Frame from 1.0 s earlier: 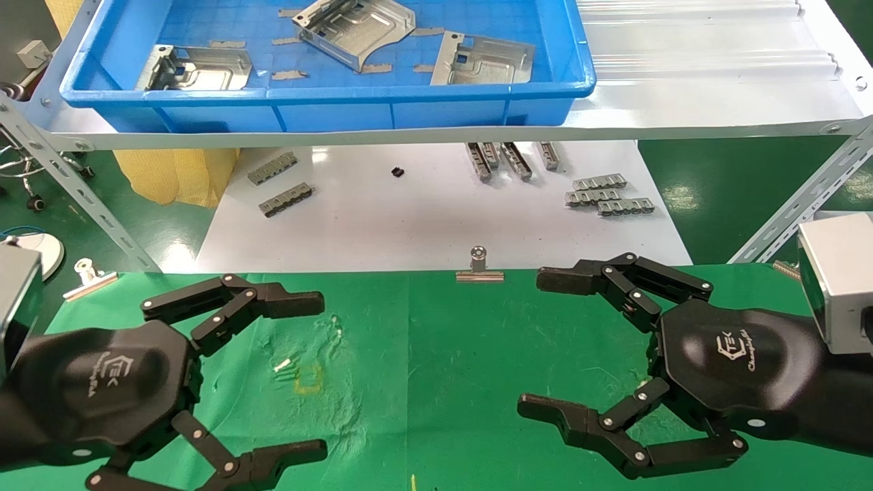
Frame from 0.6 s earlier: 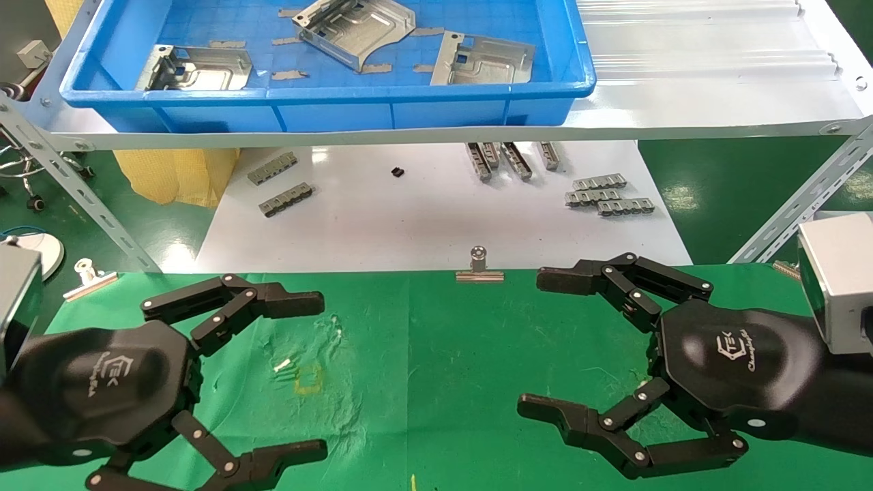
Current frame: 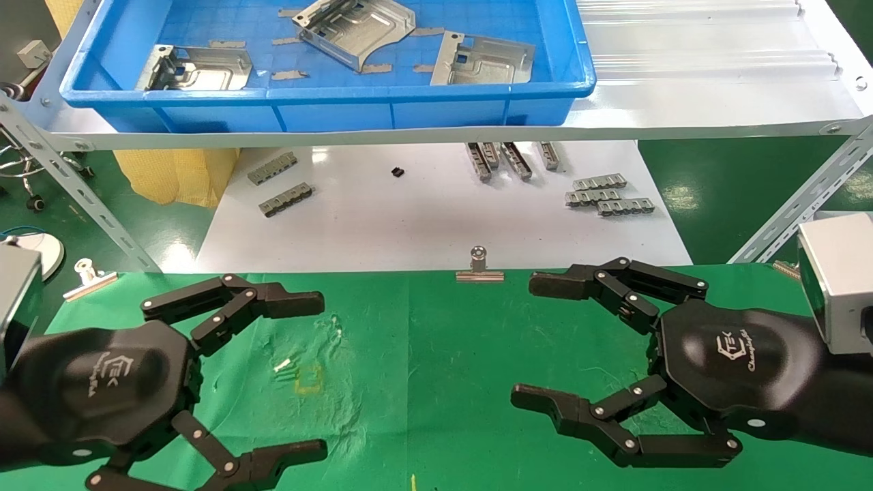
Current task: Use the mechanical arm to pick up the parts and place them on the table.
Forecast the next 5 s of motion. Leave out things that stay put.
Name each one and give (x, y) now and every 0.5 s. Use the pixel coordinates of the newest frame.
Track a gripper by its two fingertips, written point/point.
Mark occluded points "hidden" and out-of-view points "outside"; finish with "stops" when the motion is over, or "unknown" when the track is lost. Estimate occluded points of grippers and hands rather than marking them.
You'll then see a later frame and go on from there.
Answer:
stamped metal plate: (355, 26) (355, 26) (355, 26) (355, 26) (355, 26) (355, 26) (356, 26) (357, 26) (361, 26) (394, 38) (434, 53)
robot's left gripper: (341, 437)/(336, 315) (341, 437)/(336, 315) (341, 436)/(336, 315) (361, 279)/(343, 190) (376, 31)/outside (375, 10)/outside (370, 23)/outside (364, 18)/outside (355, 1)/outside outside (421, 14)/(416, 5)
robot's right gripper: (591, 373)/(593, 284) (580, 352)/(582, 297) (574, 332)/(575, 314) (574, 325)/(574, 320) (574, 325)/(574, 320) (574, 325)/(574, 320) (574, 326)/(574, 319) (575, 338)/(577, 308) (585, 363)/(587, 290) (595, 378)/(596, 282) (597, 381)/(597, 280)

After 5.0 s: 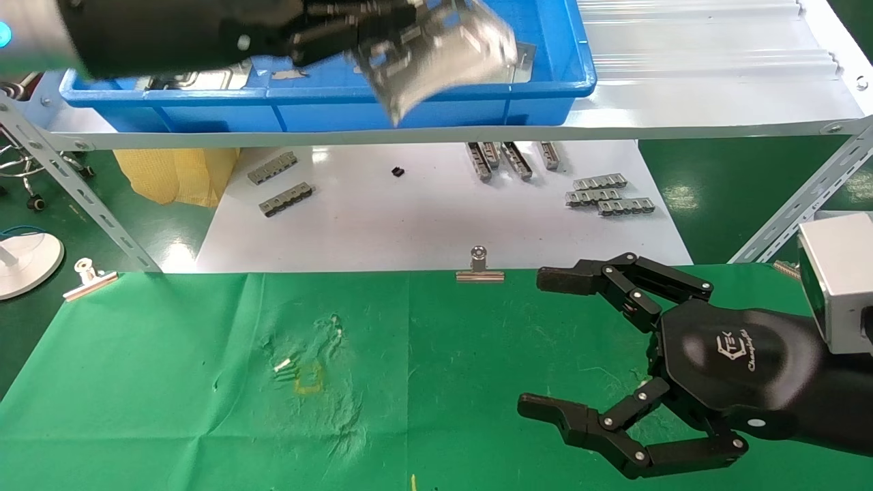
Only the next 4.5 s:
stamped metal plate: (434, 53) (364, 238) (311, 363) (310, 376) stops
robot's left gripper: (421, 14)/(416, 5) (369, 205)/(367, 194) (329, 339)/(330, 330) (334, 340)/(335, 330) (355, 320)/(352, 298) (356, 317)/(346, 274) (356, 320)/(341, 259) (351, 325)/(335, 255) (345, 354)/(332, 268) (341, 424)/(335, 308)

